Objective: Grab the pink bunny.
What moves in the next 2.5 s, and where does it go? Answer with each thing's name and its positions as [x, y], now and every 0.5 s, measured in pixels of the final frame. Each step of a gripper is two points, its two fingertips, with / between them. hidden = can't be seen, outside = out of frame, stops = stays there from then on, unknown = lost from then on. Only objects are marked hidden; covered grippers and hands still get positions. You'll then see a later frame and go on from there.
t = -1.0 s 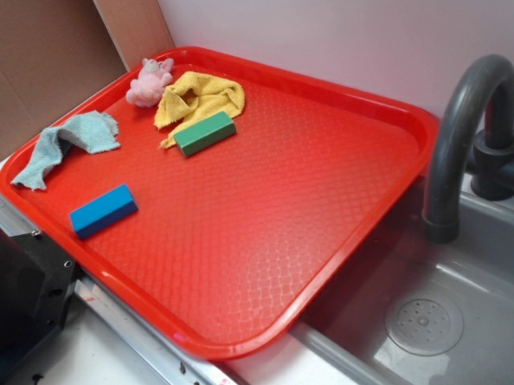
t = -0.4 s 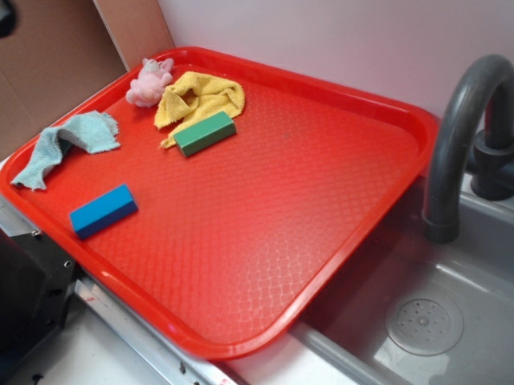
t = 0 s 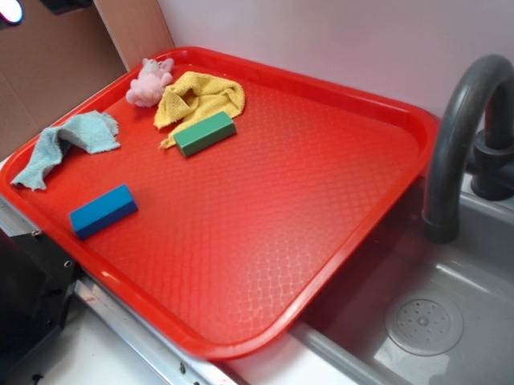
pink plush bunny: [149, 83] [149, 83] [149, 83] [155, 82] [146, 88] [125, 60]
robot's right gripper: [18, 11]/outside [70, 40]/[124, 24] [114, 57]/[163, 47] [140, 89]/[187, 83] [140, 90]/[175, 86] [121, 59]/[154, 56]

